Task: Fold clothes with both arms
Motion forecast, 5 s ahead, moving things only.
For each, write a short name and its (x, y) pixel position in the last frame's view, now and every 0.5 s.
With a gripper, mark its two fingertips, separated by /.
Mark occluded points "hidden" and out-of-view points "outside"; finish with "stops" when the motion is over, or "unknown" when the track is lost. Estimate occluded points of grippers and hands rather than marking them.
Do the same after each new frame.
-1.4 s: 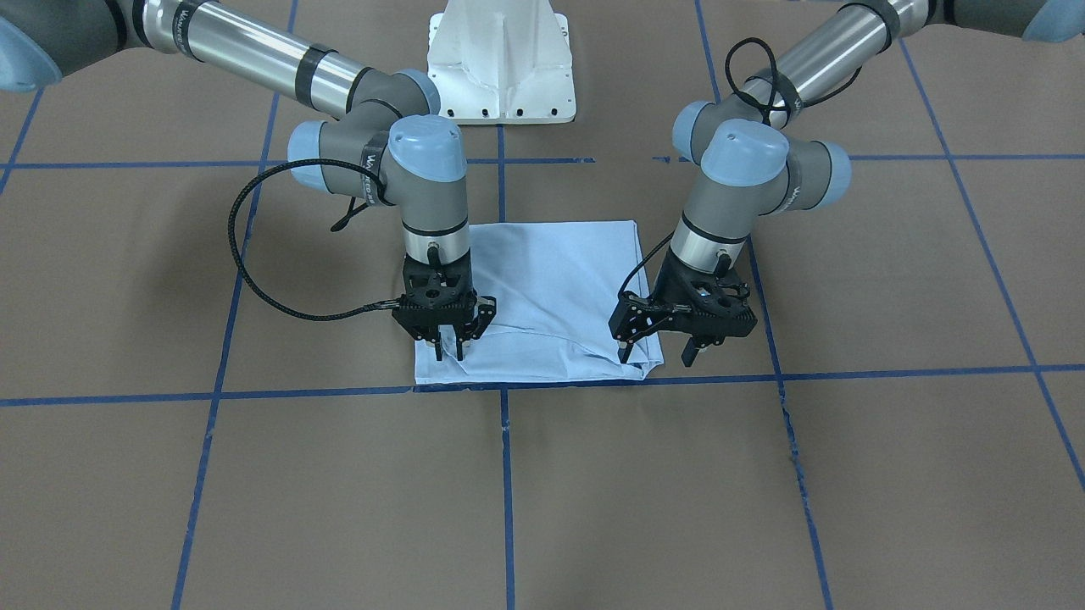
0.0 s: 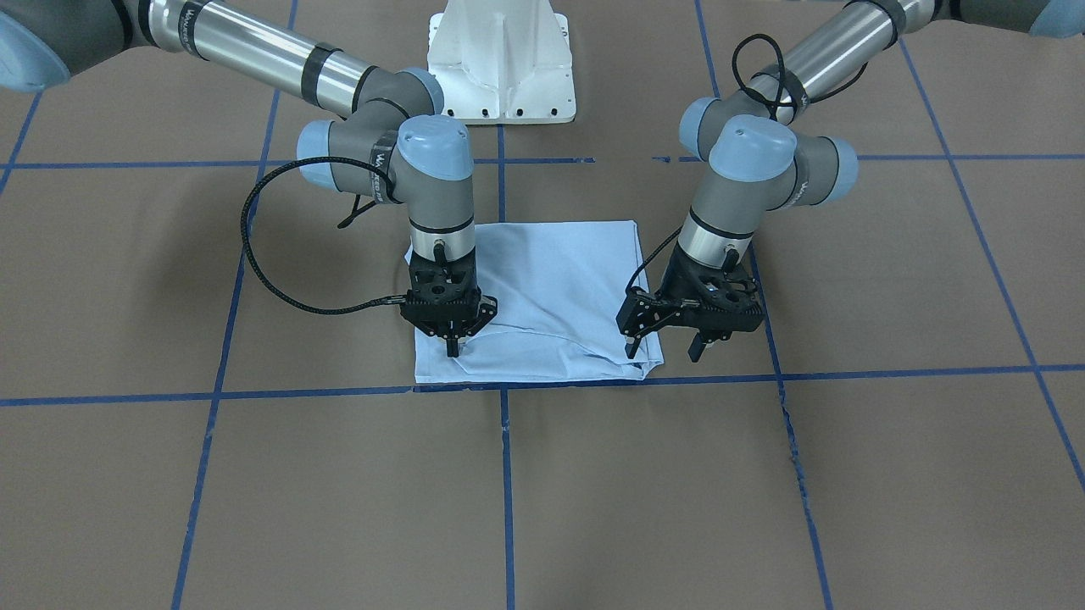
robot's left gripper: (690, 360)/(631, 356) (689, 359)/(630, 355) (689, 356)/(630, 352) (692, 346)/(633, 340) (758, 300)/(695, 287) (1010, 274)/(928, 256) outside outside outside outside outside
robot's right gripper: (454, 354)/(453, 354) (452, 359)/(451, 359) (434, 377)/(433, 376) (432, 389)/(402, 389) (318, 381)/(244, 389) (9, 336)/outside outside outside stops

